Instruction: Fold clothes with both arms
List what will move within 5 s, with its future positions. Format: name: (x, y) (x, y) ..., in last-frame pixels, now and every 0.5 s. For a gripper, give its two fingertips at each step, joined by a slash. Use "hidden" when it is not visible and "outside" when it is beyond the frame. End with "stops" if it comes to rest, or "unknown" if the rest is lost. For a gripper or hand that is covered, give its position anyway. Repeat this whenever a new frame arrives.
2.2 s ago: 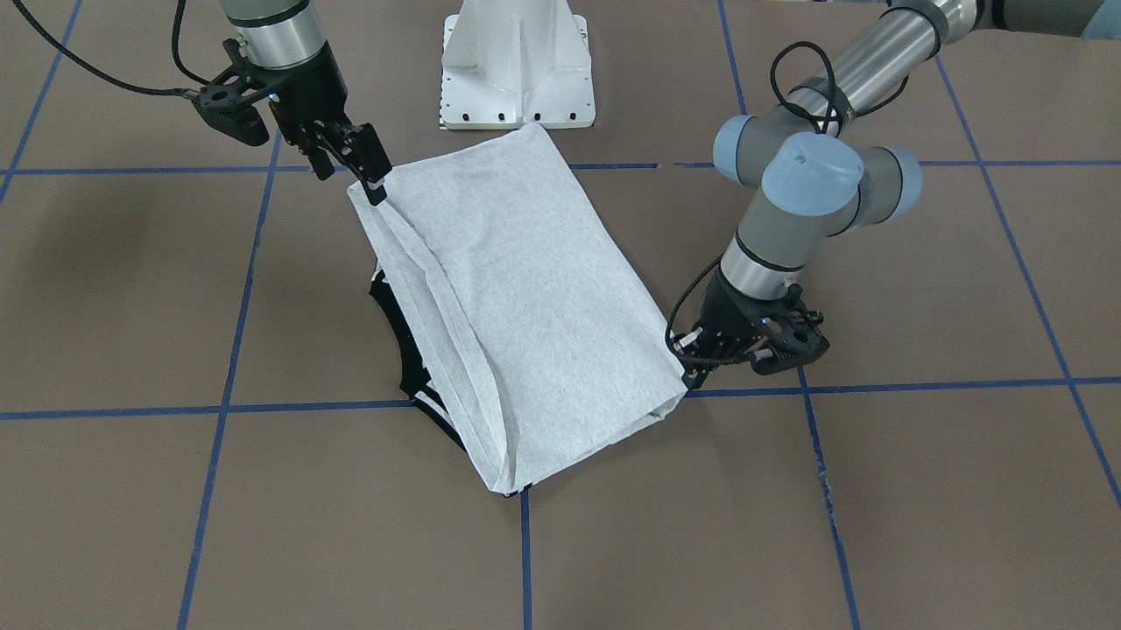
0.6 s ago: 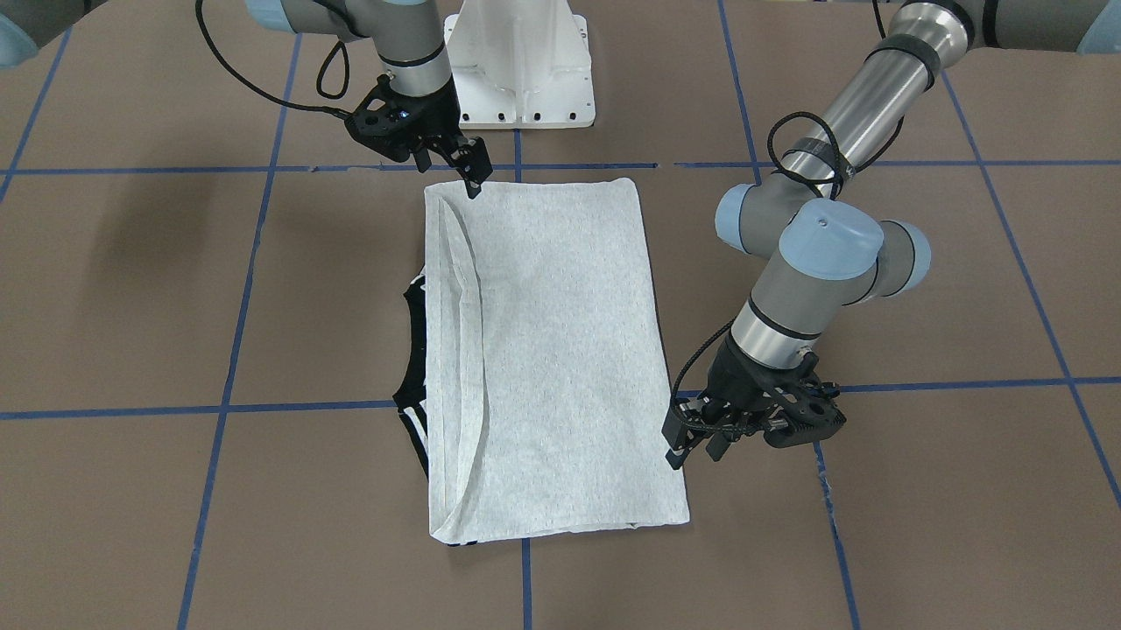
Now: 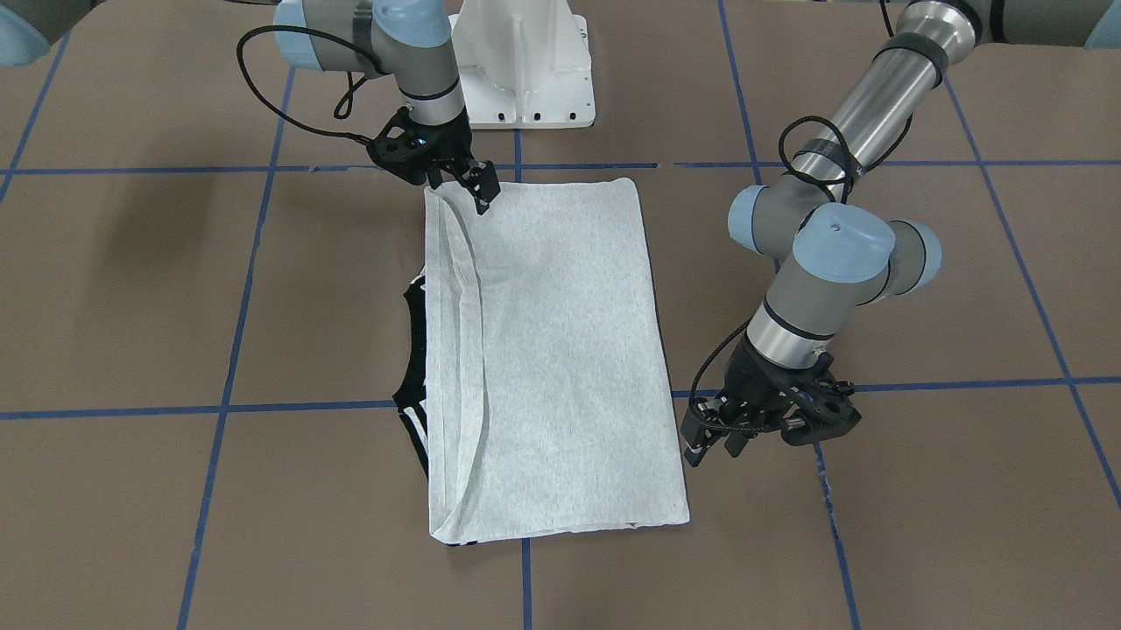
robot's left gripper: (727, 454)/(690, 462) (731, 454)/(693, 462) (730, 454)/(693, 462) (729, 453)/(691, 461) (733, 448)/(695, 455) (717, 383)/(684, 389) (676, 255)/(649, 260) (633, 189)/(609, 199) (630, 177)/(607, 189) stops
robot's right gripper: (482, 211)/(439, 188) (480, 214)/(437, 191) (476, 213)/(442, 194) (469, 212)/(451, 201) (463, 208)/(461, 207) (467, 198)/(465, 196) (469, 185)/(466, 183) stops

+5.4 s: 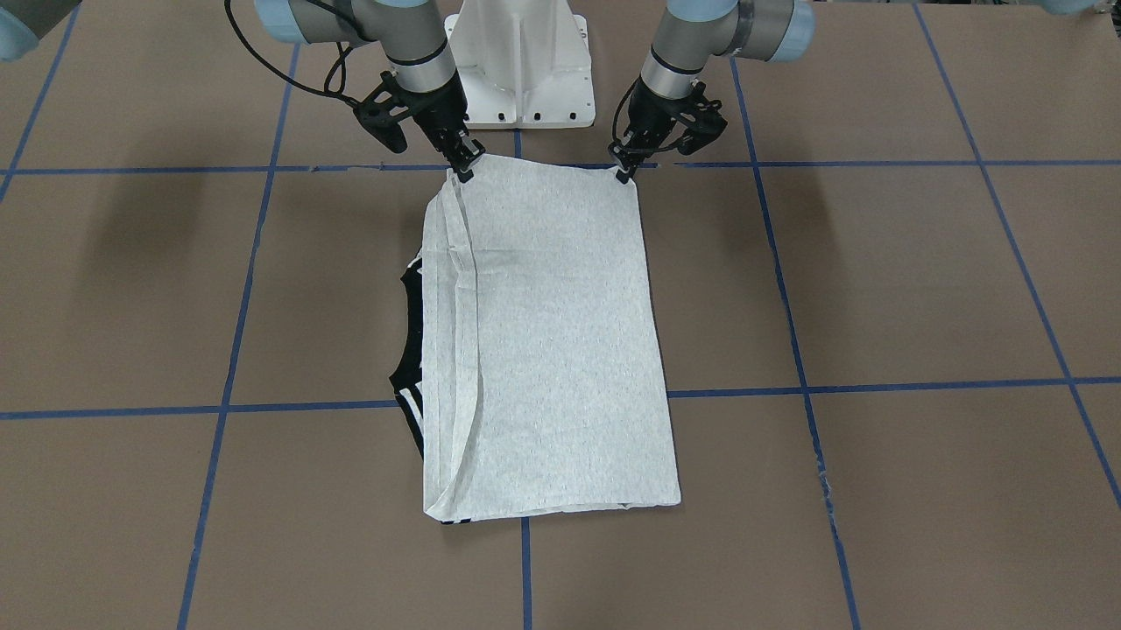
grey shirt with black trim: (538, 343) (530, 317) (522, 291) (520, 311) (520, 339) (521, 354) stops
robot's left gripper: (621, 181)/(620, 182) (604, 145)/(603, 145) (597, 114)/(596, 115) (617, 187)/(615, 187) (628, 265)/(627, 265) (632, 329)/(630, 329) (642, 355)/(640, 356) (687, 380)/(650, 390) (778, 404)/(719, 407) (865, 370)/(803, 360) (1033, 312)/(959, 288)
robot's right gripper: (466, 180)/(463, 178) (451, 147)/(449, 145) (441, 130)/(439, 128) (441, 193)/(438, 191) (447, 268)/(444, 266) (453, 314)/(451, 312) (455, 346)/(452, 343) (446, 404)/(416, 380) (313, 466)/(258, 434) (105, 479)/(42, 456) outside

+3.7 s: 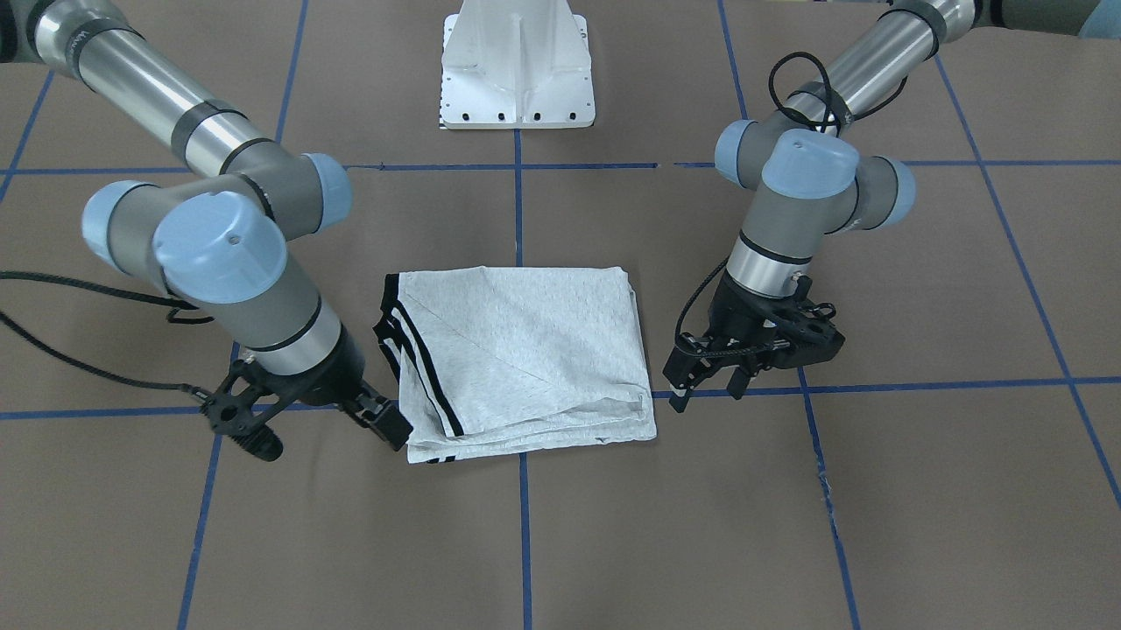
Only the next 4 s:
robot's left gripper: (728, 397)/(675, 407) (822, 394)/(760, 390) (930, 342)/(865, 324) outside/(1042, 272) outside outside outside stops
robot's right gripper: (400, 441)/(350, 406) (218, 477)/(158, 449) (1, 458)/outside outside outside outside outside outside outside

